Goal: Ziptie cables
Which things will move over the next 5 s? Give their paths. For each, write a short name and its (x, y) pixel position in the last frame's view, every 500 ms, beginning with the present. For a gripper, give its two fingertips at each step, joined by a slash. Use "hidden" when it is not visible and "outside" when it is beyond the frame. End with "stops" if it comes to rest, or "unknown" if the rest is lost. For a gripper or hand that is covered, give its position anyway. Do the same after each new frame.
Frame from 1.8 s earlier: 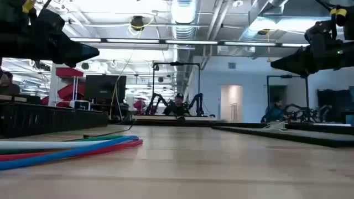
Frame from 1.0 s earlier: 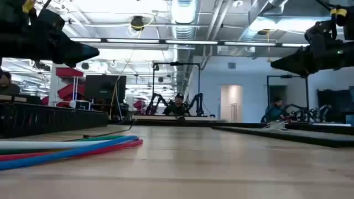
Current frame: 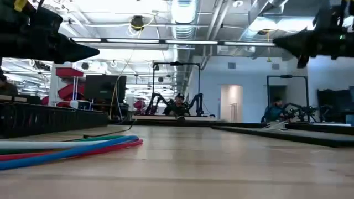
multicolored cable bundle: (65, 150) (65, 150) (65, 150) (65, 150) (65, 150) (65, 150) (65, 150) (64, 149) (66, 148) (85, 148) (107, 149)
left gripper: (99, 53)/(98, 51) (98, 53)/(97, 51) (98, 54)/(97, 49) (99, 55)/(98, 51) (99, 55)/(98, 51) (99, 54)/(98, 50) (99, 56)/(98, 52) (100, 58)/(99, 55) (100, 60)/(99, 57) stops
right gripper: (273, 42)/(273, 40) (275, 27)/(275, 24) (246, 46)/(247, 44) (216, 69)/(221, 67) (178, 71)/(181, 66) (138, 78)/(138, 74) (96, 124)/(89, 111) (69, 155)/(61, 140) (77, 148)/(76, 141) (132, 143)/(131, 138) (206, 136)/(207, 133)

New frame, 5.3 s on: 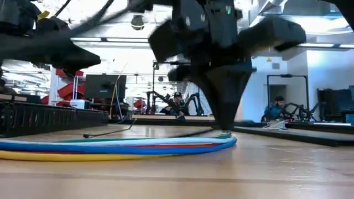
black zip tie: (111, 132) (111, 132) (111, 132) (111, 132) (111, 132) (111, 132) (119, 132) (127, 133) (137, 133) (145, 133) (145, 133)
right gripper: (226, 129)/(227, 127) (163, 72)/(161, 68) (136, 90)/(136, 85) (109, 107)/(111, 102) (105, 111)/(107, 108) (108, 128)/(110, 125) (117, 129)/(119, 127) (127, 130)/(128, 129) (136, 131)/(138, 130) (143, 121)/(145, 120) (139, 104)/(141, 102)

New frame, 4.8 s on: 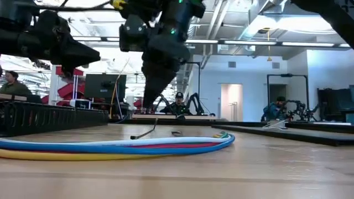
right gripper: (145, 107)/(147, 106) (130, 100)/(131, 97) (103, 78)/(109, 95) (106, 121)/(114, 124) (112, 154)/(119, 139) (121, 145)/(125, 136) (106, 122)/(115, 122) (55, 81)/(81, 90) (13, 57)/(53, 73) (8, 99)/(48, 108) (12, 124)/(44, 127)

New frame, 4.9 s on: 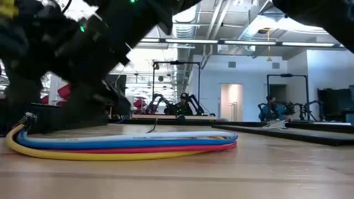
multicolored cable bundle: (121, 144) (121, 144) (153, 127) (185, 111) (188, 118) (192, 125) (193, 127) (194, 129) (199, 131) (205, 132) (205, 132)
left gripper: (96, 57)/(94, 51) (96, 57)/(94, 51) (96, 57)/(93, 51) (95, 57)/(93, 51) (95, 56)/(92, 50) (96, 56)/(93, 50) (97, 47)/(94, 41) (97, 35)/(95, 29) (96, 26)/(93, 20) (96, 21)/(91, 14) (102, 27)/(98, 20)
right gripper: (12, 123)/(46, 126) (11, 129)/(34, 132) (38, 97)/(54, 99) (64, 65)/(73, 67) (103, 76)/(109, 79) (116, 84)/(120, 87) (116, 91)/(119, 94) (115, 98)/(118, 100) (125, 96)/(128, 96) (145, 92)/(146, 90) (178, 93)/(177, 90)

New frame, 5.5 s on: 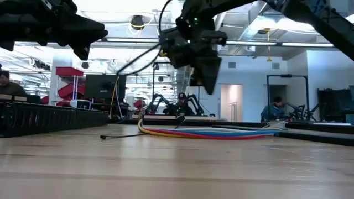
left gripper: (108, 33)/(104, 26) (109, 45)/(106, 40) (110, 57)/(108, 54) (113, 83)/(113, 79) (114, 108)/(119, 103) (115, 121)/(123, 115) (112, 129)/(123, 122) (116, 138)/(126, 130) (117, 138)/(125, 132) (122, 137)/(125, 136) (125, 138)/(129, 134)
right gripper: (210, 94)/(208, 91) (213, 92)/(213, 90) (215, 91)/(217, 89) (214, 94)/(216, 92) (215, 96)/(217, 94) (215, 96)/(218, 95) (216, 97)/(218, 96) stops

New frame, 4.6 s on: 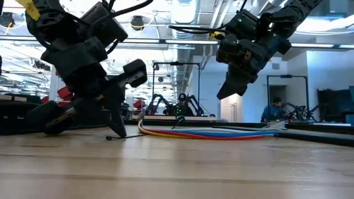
left gripper: (123, 137)/(125, 136) (125, 138)/(131, 133) (124, 138)/(136, 129) (125, 138)/(136, 130) (131, 138)/(135, 135) (130, 137)/(133, 136) (125, 130)/(129, 128) (139, 96)/(141, 94) (153, 80)/(155, 78) (150, 81)/(151, 79) (147, 82)/(148, 80)
right gripper: (217, 98)/(220, 97) (219, 98)/(221, 96) (220, 98)/(222, 96) (220, 98)/(222, 96) (218, 96)/(220, 95) (217, 95)/(219, 94) (217, 95)/(219, 93) (213, 87)/(216, 85) (209, 79)/(212, 78) (190, 77)/(193, 76) (161, 98)/(167, 98)

